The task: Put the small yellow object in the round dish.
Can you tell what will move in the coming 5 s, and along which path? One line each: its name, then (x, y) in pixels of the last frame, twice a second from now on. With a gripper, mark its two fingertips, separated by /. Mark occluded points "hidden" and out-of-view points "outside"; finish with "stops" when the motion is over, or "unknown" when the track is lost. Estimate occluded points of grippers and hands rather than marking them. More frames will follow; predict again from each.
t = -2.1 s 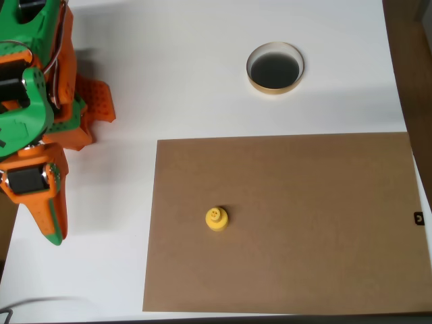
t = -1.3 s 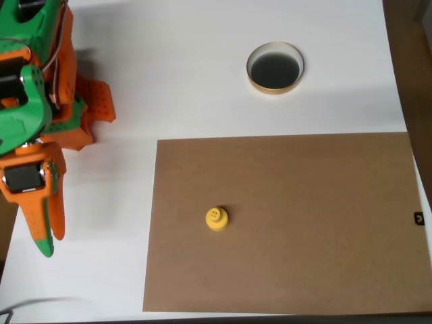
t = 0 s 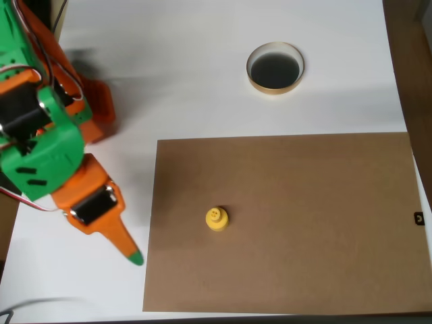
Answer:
small yellow peg: (217, 219) (217, 219) (217, 219) (217, 219) (217, 219) (221, 192) (224, 166) (233, 134) (248, 93) (259, 72) (267, 63)
orange and green gripper: (141, 264)/(117, 238) (184, 258)/(153, 234) (217, 237)/(186, 219) (236, 224)/(204, 212) (231, 229)/(205, 221) (236, 200)/(209, 196) (241, 172)/(213, 170) (249, 137)/(222, 140) (263, 95)/(238, 103) (273, 72)/(249, 82) (280, 63)/(257, 73)

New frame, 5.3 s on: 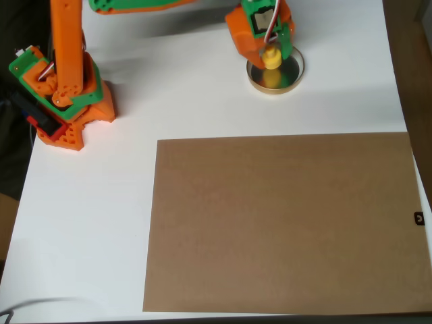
orange and green gripper: (285, 58)/(262, 67) (293, 59)/(259, 75) (269, 77)/(228, 97) (209, 147)/(172, 154) (139, 227)/(112, 214) (73, 240)/(67, 219) (42, 252)/(56, 232) (52, 245)/(61, 235) (57, 243)/(64, 237) (57, 244)/(64, 237) (55, 245)/(61, 239)

